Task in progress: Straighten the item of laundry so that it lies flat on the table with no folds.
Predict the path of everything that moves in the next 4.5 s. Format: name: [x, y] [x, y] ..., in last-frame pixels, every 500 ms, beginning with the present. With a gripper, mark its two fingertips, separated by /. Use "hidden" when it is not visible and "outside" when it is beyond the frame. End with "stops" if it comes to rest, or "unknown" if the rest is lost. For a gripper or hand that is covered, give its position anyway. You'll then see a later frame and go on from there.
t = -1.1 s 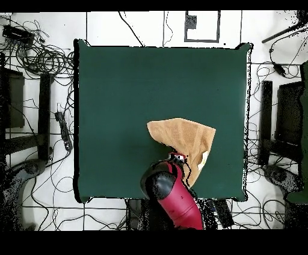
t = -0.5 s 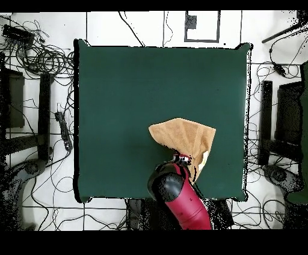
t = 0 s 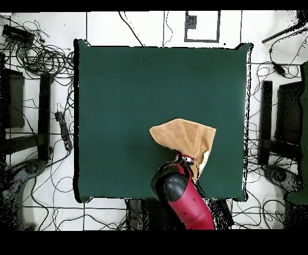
tan towel: [185, 148] [185, 148] [184, 147] [182, 146] [180, 145] [178, 142] [175, 140] [171, 138] [167, 137] [160, 140]
gripper: [191, 165]/[191, 165] [190, 165]/[190, 165] [186, 163]/[186, 163] [180, 163]/[180, 163] [178, 158]/[178, 158] [174, 155]/[174, 155] [166, 152]/[166, 152] [158, 150]/[158, 150] [150, 151]/[150, 151] [141, 156]/[141, 156]

